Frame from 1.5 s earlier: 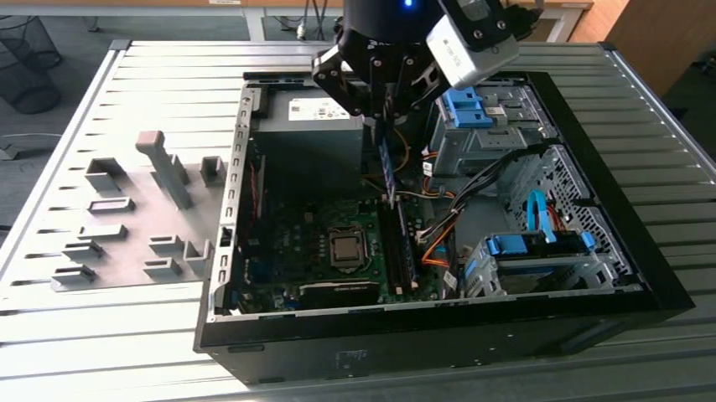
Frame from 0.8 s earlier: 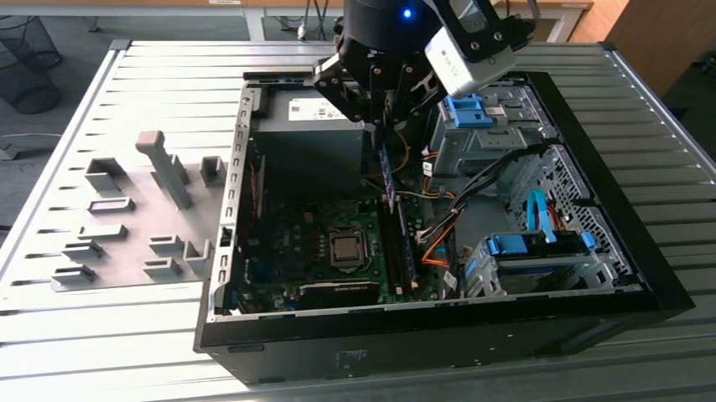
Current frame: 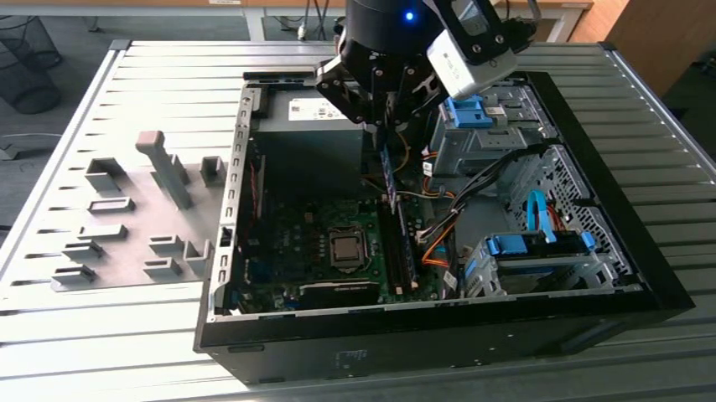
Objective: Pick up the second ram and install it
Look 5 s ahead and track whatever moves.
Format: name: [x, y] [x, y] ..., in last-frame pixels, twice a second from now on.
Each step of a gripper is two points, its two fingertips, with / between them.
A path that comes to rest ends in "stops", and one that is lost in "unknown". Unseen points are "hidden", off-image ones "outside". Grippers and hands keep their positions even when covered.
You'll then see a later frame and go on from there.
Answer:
RAM stick: [387, 169] [388, 172] [389, 176] [389, 177] [388, 177] [388, 179] [388, 181] [388, 183] [389, 187] [390, 192] [392, 198]
gripper: [384, 150]/[380, 150] [386, 153]/[382, 153] [386, 156]/[382, 156] [386, 156]/[382, 156] [385, 156]/[381, 156] [385, 157]/[381, 157] [385, 158]/[381, 158] [384, 160]/[381, 160] [384, 163]/[380, 163] [385, 167]/[382, 168] [386, 173]/[383, 173]

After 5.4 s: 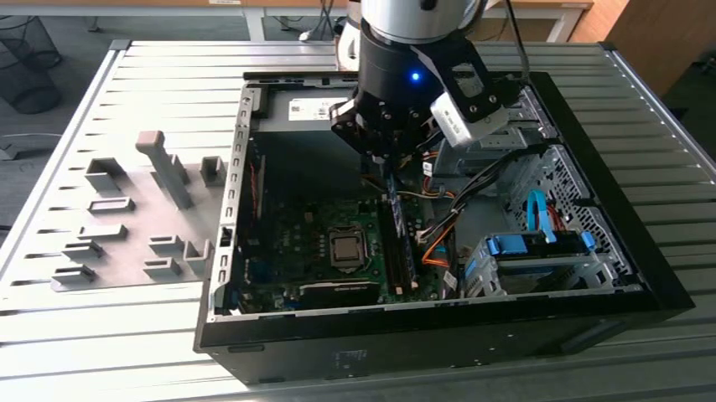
RAM stick: [395, 202] [398, 207] [399, 212] [398, 216] [397, 221] [396, 226] [395, 231] [394, 233] stops
gripper: [389, 176]/[385, 177] [394, 181]/[390, 181] [394, 186]/[391, 187] [393, 191]/[390, 192] [393, 198]/[389, 198] [392, 204]/[388, 204] [391, 209]/[388, 209] [391, 214]/[387, 214] [390, 218]/[387, 218] stops

